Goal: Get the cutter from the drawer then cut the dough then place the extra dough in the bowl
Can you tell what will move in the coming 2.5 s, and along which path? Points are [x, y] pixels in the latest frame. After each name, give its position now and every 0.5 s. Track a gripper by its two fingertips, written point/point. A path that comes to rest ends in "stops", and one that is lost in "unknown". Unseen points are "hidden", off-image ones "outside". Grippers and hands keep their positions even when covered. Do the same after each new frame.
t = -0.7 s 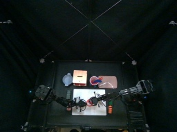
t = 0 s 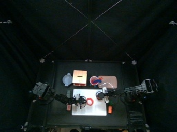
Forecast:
red dough ring: [90, 102] [90, 102] [90, 102] [89, 100] [82, 89] [72, 77]
left gripper: [87, 103]/[87, 101] [87, 102]/[87, 97] [88, 103]/[88, 98] [88, 99]/[88, 98] [82, 88]/[82, 87] [72, 75]/[71, 74]
right gripper: [97, 96]/[98, 99] [98, 94]/[98, 99] [97, 94]/[97, 99] [97, 94]/[97, 99] [94, 93]/[94, 98] [91, 92]/[92, 96]

